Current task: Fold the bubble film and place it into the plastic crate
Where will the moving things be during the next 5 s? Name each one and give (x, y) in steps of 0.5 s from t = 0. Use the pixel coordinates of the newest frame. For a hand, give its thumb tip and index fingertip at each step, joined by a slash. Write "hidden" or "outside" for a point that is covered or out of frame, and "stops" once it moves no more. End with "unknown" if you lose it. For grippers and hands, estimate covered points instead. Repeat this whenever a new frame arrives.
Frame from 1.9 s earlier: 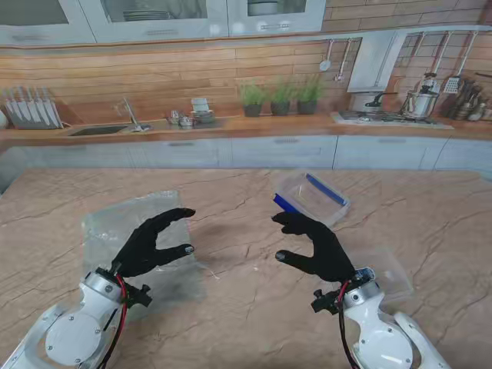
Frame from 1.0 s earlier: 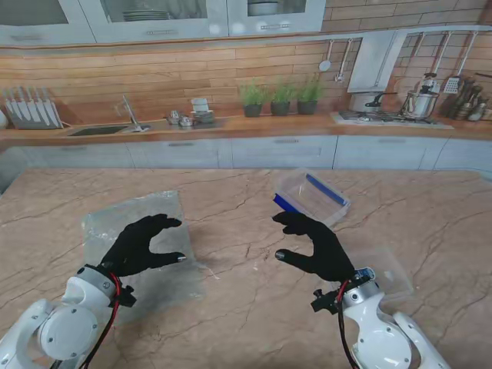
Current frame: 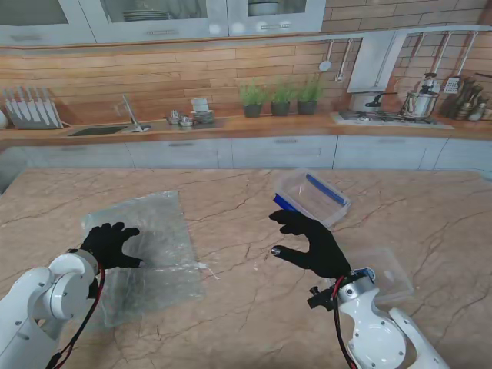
translucent bubble film: (140, 257) (146, 250) (167, 240) (211, 249) (228, 270) (232, 278) (230, 287) (230, 294) stops
left hand: (143, 263)/(139, 231) (148, 262)/(145, 234) (171, 252)/(168, 228) (211, 257)/(217, 236) (232, 274)/(234, 252) (229, 286)/(230, 269) (228, 295)/(228, 279) (232, 299)/(229, 283) (234, 301)/(232, 282) (224, 279)/(222, 255) (205, 254)/(201, 231)
right hand: (271, 250)/(269, 216) (270, 248)/(268, 216) (270, 246)/(267, 215) (273, 244)/(270, 214) (278, 244)/(274, 213) (280, 243)/(276, 213) (280, 243)/(276, 213) (279, 243)/(274, 214) (277, 244)/(273, 216) (270, 244)/(271, 220) (264, 245)/(272, 226)

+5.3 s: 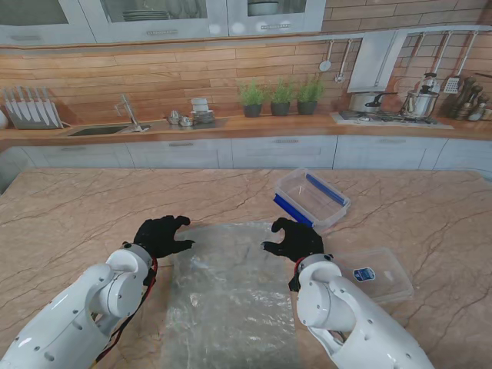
translucent bubble film: (231, 298) (231, 298) (231, 298) (229, 298) (228, 298) (230, 298) (232, 298) (231, 297) (229, 297) (228, 293) (225, 275)
left hand: (194, 244)/(189, 222) (194, 244)/(191, 223) (195, 242)/(192, 221) (196, 241)/(193, 220) (198, 240)/(195, 219) (201, 238)/(200, 215) (202, 243)/(202, 219) (203, 243)/(205, 227) (205, 239)/(206, 230) (204, 231)/(205, 225) (199, 212)/(200, 206)
right hand: (261, 245)/(273, 230) (264, 244)/(278, 222) (263, 242)/(273, 218) (262, 241)/(267, 218) (261, 242)/(264, 221) (264, 242)/(266, 222) (265, 243)/(268, 223) (267, 244)/(269, 227) (268, 242)/(269, 230) (268, 233)/(267, 225) (267, 214)/(266, 207)

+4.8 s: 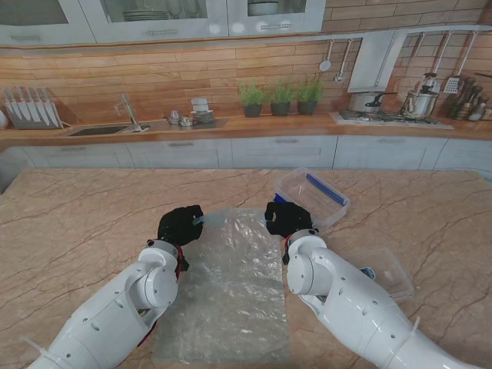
translucent bubble film: (227, 285) (225, 259) (236, 241) (238, 237) (240, 253) (242, 271) (242, 276) stops
left hand: (201, 221)/(202, 215) (197, 198)/(197, 191) (200, 184)/(200, 178) (204, 189)/(205, 181) (202, 218)/(208, 209) (197, 252)/(208, 243) (196, 271)/(207, 263) (195, 283)/(208, 275) (196, 291)/(207, 281) (193, 297)/(201, 285) (189, 296)/(198, 280)
right hand: (267, 223)/(266, 216) (267, 199)/(266, 193) (267, 178)/(267, 172) (272, 181)/(271, 175) (287, 210)/(284, 205) (298, 244)/(292, 239) (296, 266)/(290, 263) (296, 279)/(291, 271) (303, 284)/(298, 271) (310, 280)/(306, 267) (306, 274)/(304, 260)

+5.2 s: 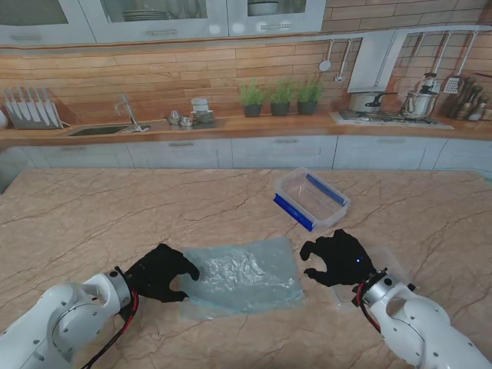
translucent bubble film: (241, 278) (241, 278) (241, 278) (241, 279) (242, 278) (242, 278) (242, 278) (242, 277) (242, 275) (242, 271) (243, 267)
left hand: (188, 296)/(197, 278) (201, 266)/(206, 251) (225, 260)/(228, 244) (233, 266)/(234, 252) (235, 270)/(236, 256) (234, 269)/(235, 256) (234, 269)/(235, 256) (234, 268)/(234, 255) (233, 265)/(233, 251) (236, 257)/(235, 245) (246, 251)/(240, 243)
right hand: (304, 271)/(303, 258) (289, 265)/(291, 250) (273, 260)/(278, 243) (267, 254)/(276, 237) (269, 254)/(280, 237) (273, 256)/(280, 235) (275, 258)/(277, 236) (274, 256)/(273, 239) (266, 248)/(267, 236) (259, 239)/(262, 228) (256, 231)/(259, 220)

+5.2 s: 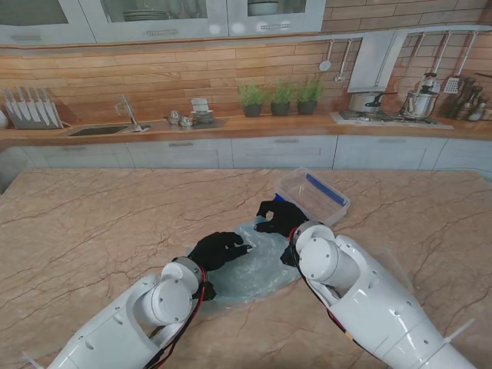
translucent bubble film: (244, 265) (239, 267) (232, 269) (226, 269) (225, 269) (225, 272) (224, 271) (223, 267) (220, 259) stops
left hand: (251, 248)/(242, 242) (242, 234)/(238, 236) (235, 225)/(234, 234) (230, 220)/(227, 232) (238, 235)/(222, 239) (234, 248)/(216, 243) (226, 247)/(214, 239) (217, 243)/(207, 235) (213, 239)/(203, 231) stops
right hand: (254, 227)/(258, 216) (246, 227)/(249, 218) (238, 226)/(241, 218) (231, 228)/(231, 221) (229, 224)/(228, 215) (232, 220)/(231, 206) (242, 223)/(243, 210) (242, 232)/(246, 221) (236, 238)/(239, 227) (232, 245)/(236, 233) (229, 250)/(237, 237)

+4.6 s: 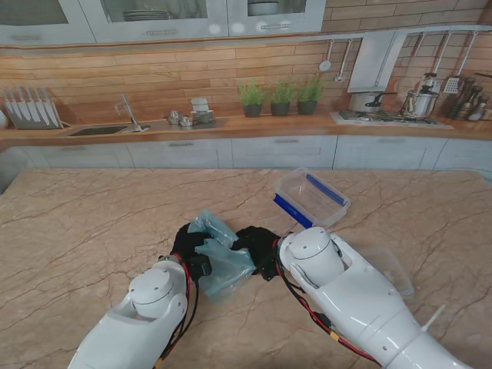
translucent bubble film: (219, 256) (220, 255) (229, 239) (241, 226) (243, 235) (243, 240) stops
left hand: (211, 236)/(202, 228) (212, 236)/(201, 227) (216, 226)/(199, 219) (209, 216)/(203, 196) (222, 224)/(213, 190) (230, 234)/(229, 202) (229, 240)/(229, 209) (228, 245)/(229, 216) (226, 240)/(227, 219) (224, 235)/(224, 218) (223, 233)/(223, 218)
right hand: (231, 247)/(235, 234) (230, 248)/(239, 235) (241, 234)/(250, 219) (256, 224)/(261, 204) (255, 229)/(252, 214) (255, 234)/(246, 222) (255, 234)/(246, 222) (256, 234)/(247, 223) (255, 235)/(247, 223) (253, 236)/(249, 221) (250, 239)/(246, 222)

